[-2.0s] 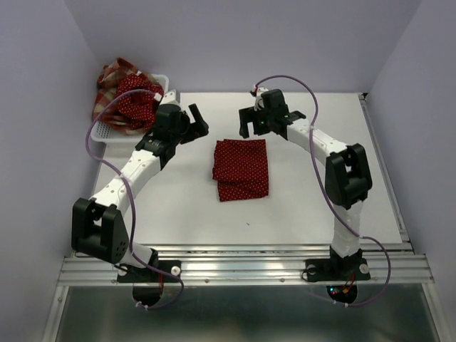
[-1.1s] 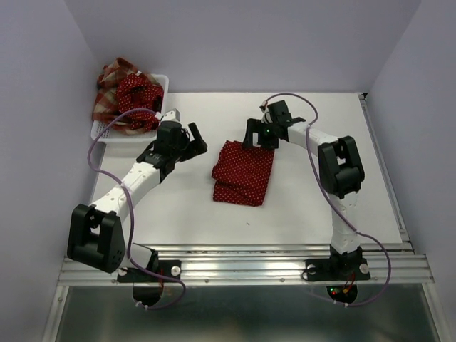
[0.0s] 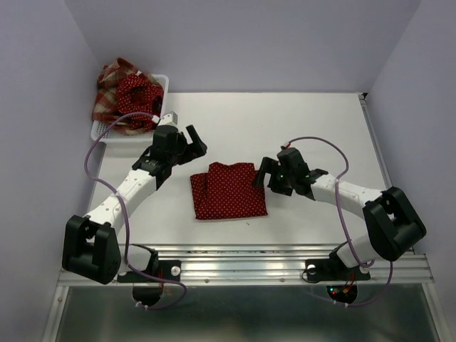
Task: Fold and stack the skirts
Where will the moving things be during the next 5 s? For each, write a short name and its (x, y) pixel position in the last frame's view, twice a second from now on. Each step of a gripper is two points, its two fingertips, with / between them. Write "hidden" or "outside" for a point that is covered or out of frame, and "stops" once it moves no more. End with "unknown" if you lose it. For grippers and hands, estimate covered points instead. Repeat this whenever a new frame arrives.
folded red polka-dot skirt: (229, 192) (229, 192) (230, 190) (251, 173) (285, 146) (318, 120) (327, 114) stops
robot's left gripper: (185, 154)/(206, 147) (185, 157)/(205, 150) (186, 156)/(206, 149) (185, 157)/(205, 150) (185, 156)/(205, 149) (189, 150)/(208, 143) (192, 146)/(211, 140) (193, 145)/(212, 139) (192, 138)/(211, 132) stops
robot's right gripper: (251, 184)/(271, 190) (244, 188)/(263, 190) (254, 190)/(256, 190) (280, 163)/(282, 163) (322, 131)/(324, 131) (341, 116)/(343, 116) (350, 114)/(352, 114) (339, 107)/(358, 109) (333, 80)/(355, 82) (303, 101)/(323, 102) (294, 109)/(312, 113)

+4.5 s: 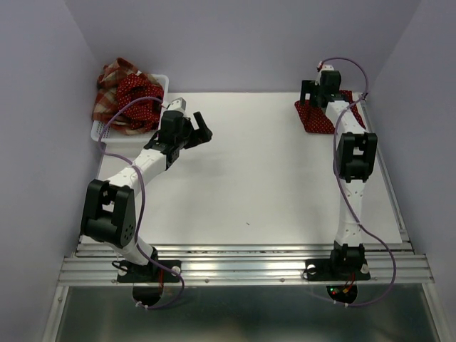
red polka-dot skirt with white lining: (139, 100) (139, 100) (139, 100) (139, 100) (139, 100) (139, 97) (155, 89) (242, 125) (260, 188) stops
robot's left gripper: (192, 139)/(211, 133) (192, 139)/(211, 134) (189, 141)/(209, 135) (154, 115)/(175, 104) (132, 116)/(150, 105) (145, 105)/(145, 105) (136, 33)/(136, 33) (210, 72)/(216, 75) (198, 163)/(218, 159) (201, 165)/(220, 160) (212, 168)/(226, 165)
robot's right gripper: (303, 101)/(323, 102) (294, 109)/(312, 113) (296, 104)/(315, 109) (324, 79)/(348, 85) (315, 130)/(336, 139) (317, 136)/(339, 143) (325, 131)/(348, 138) (326, 136)/(349, 144) (312, 154)/(334, 161) (272, 214)/(294, 217) (255, 224)/(280, 225)

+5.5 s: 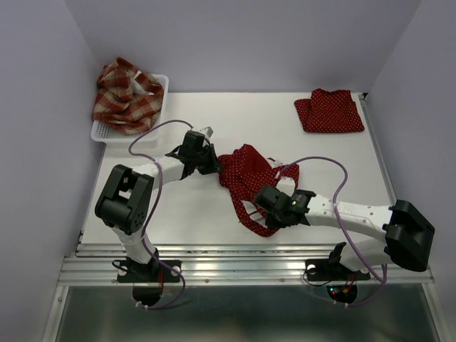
red polka-dot skirt with white lining: (260, 188) (251, 182) (247, 137) (247, 85) (229, 173) (230, 176) (230, 176) (230, 176) (230, 175) (230, 175) (245, 163)
robot's left gripper: (223, 169)/(223, 169) (214, 158)/(214, 158) (212, 99)/(212, 99) (200, 56)/(200, 56) (173, 157)/(191, 148) (186, 162)/(205, 154) (210, 231)/(228, 227) (222, 225)/(228, 223) (226, 223)/(226, 223) (224, 221)/(224, 221) (220, 182)/(220, 182)
robot's right gripper: (269, 221)/(272, 221) (276, 208)/(276, 208) (294, 145)/(294, 145) (302, 85)/(302, 85) (227, 215)/(244, 205) (258, 160)/(281, 163) (287, 160)/(308, 170) (284, 161)/(304, 171) (280, 166)/(299, 176) (284, 166)/(288, 168) (298, 137)/(298, 137)

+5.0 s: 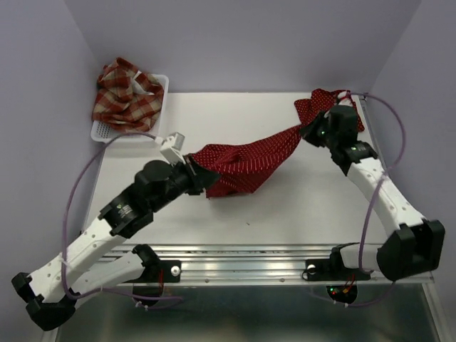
red polka-dot skirt with white lining: (246, 162) (255, 151) (249, 120) (255, 85) (254, 144) (254, 160) (254, 160) (253, 161) (249, 163) stops
robot's left gripper: (218, 174)/(218, 174) (191, 113)/(191, 113) (198, 62)/(198, 62) (197, 86)/(197, 86) (206, 183)/(219, 178) (190, 180)/(208, 174) (215, 192)/(235, 188) (211, 197)/(230, 192) (191, 190)/(212, 183) (183, 203)/(202, 192) (189, 201)/(200, 193)
robot's right gripper: (302, 129)/(302, 129) (356, 83)/(356, 83) (322, 66)/(322, 66) (325, 79)/(325, 79) (308, 164)/(324, 174) (311, 161)/(332, 173) (290, 175)/(309, 185) (285, 192)/(303, 203) (284, 197)/(303, 208) (292, 199)/(313, 211) (293, 201)/(314, 213)

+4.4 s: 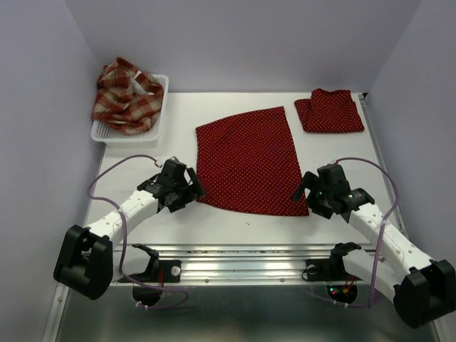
red polka-dot skirt with white lining: (249, 163) (249, 163) (249, 163) (249, 163) (248, 164) (247, 165) (251, 169) (255, 172) stops
robot's left gripper: (184, 204)/(204, 194) (187, 201)/(200, 192) (197, 199)/(200, 197) (197, 199)/(197, 199) (196, 199)/(196, 199) (194, 199)/(194, 199) (195, 205)/(195, 205) (198, 189)/(198, 189) (199, 167)/(199, 167) (197, 160)/(197, 160) (198, 158)/(198, 158)
robot's right gripper: (292, 198)/(312, 209) (293, 201)/(313, 213) (294, 201)/(314, 214) (294, 205)/(315, 218) (296, 208)/(306, 215) (303, 207)/(303, 207) (316, 198)/(316, 198) (318, 185)/(318, 185) (317, 158)/(317, 158) (310, 149)/(310, 149) (307, 146)/(307, 146)

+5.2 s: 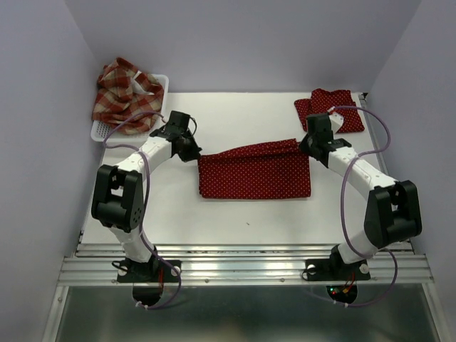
robot's left gripper: (199, 157)/(199, 157) (199, 159)/(199, 159) (195, 158)/(200, 155) (185, 154)/(204, 143) (195, 170)/(215, 161) (199, 168)/(219, 160) (198, 171)/(217, 163) (189, 170)/(209, 162) (195, 176)/(211, 170) (208, 173)/(208, 173) (204, 173)/(204, 173)
robot's right gripper: (306, 145)/(306, 145) (301, 148)/(301, 148) (297, 147)/(302, 151) (286, 132)/(305, 143) (264, 154)/(281, 164) (256, 142)/(272, 151) (253, 131)/(269, 140) (262, 127)/(280, 135) (273, 140)/(293, 148) (276, 137)/(297, 145) (264, 148)/(283, 153)

